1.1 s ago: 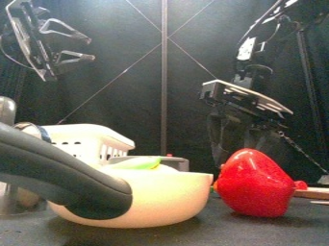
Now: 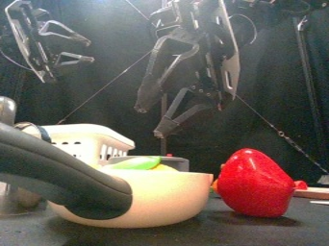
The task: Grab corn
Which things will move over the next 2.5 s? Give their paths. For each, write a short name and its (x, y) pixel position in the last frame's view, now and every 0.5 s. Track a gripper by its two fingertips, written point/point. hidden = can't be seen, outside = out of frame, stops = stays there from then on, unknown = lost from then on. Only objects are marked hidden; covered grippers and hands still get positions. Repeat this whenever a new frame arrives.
right gripper: (140, 110)/(158, 136) (148, 96)/(166, 114) (142, 120)/(157, 131) (138, 141)/(153, 148) (130, 155)/(147, 159) (128, 172)/(146, 171)

